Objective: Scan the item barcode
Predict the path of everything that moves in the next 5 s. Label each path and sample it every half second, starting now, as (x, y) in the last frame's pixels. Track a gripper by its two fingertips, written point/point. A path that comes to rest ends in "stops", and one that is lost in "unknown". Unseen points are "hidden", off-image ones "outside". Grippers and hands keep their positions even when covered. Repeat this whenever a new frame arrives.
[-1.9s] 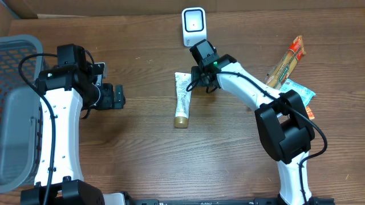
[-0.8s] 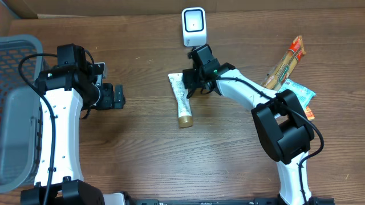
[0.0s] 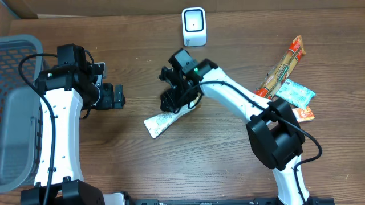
white tube with gold cap: (171, 116) (172, 114) (173, 112) (173, 111) (173, 111) (180, 101) (187, 91) (195, 83) (205, 78) (210, 47) hidden
robot's right gripper: (163, 110)/(175, 103) (184, 114)/(200, 113) (183, 103)/(197, 103) (189, 96)/(204, 98) (171, 120)/(188, 118) (174, 122)/(175, 122) (181, 120)/(182, 120) (201, 92)/(201, 92) (205, 93)/(206, 93) (207, 63)/(208, 63) (209, 31)/(209, 31)

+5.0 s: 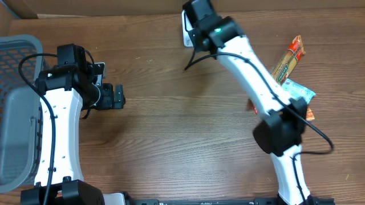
white tube with gold cap: hidden (206, 15) (208, 17) (210, 20) (210, 20) (236, 36) (262, 52) (278, 82) (280, 101) stops
robot's right gripper: (209, 31)/(209, 31) (213, 21)/(213, 20) (217, 27)/(217, 27) (220, 26)/(220, 26) (219, 28)/(220, 27) (213, 39)/(214, 39) (251, 60)/(252, 60) (277, 93)/(277, 93) (277, 101)/(284, 103) (267, 89)/(289, 97) (278, 98)/(309, 104)

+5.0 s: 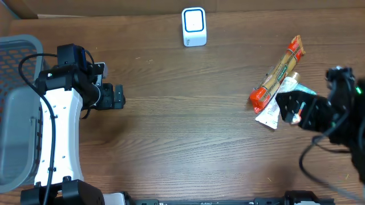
robot's left gripper: (94, 104)/(123, 101) (94, 104)/(123, 101) (94, 104)/(123, 101) (94, 104)/(123, 101) (94, 104)/(123, 101) (94, 104)/(123, 101) (94, 104)/(123, 101) (94, 104)/(123, 101) (94, 104)/(123, 101) (94, 104)/(123, 101) (88, 89)/(119, 87)
robot's right gripper: (278, 98)/(309, 104) (283, 106)/(315, 111) (285, 114)/(317, 118) (296, 102)/(330, 102) (292, 104)/(323, 103) (280, 112)/(308, 114) stops

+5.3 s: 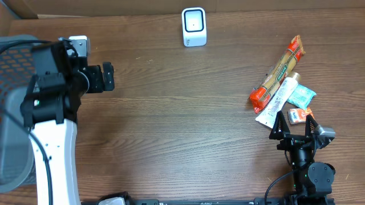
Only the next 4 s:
robot's left gripper: (77, 70)/(110, 69) (71, 63)/(109, 63) (95, 86)/(131, 92) (109, 109)/(143, 116) (115, 115)/(146, 122) stops

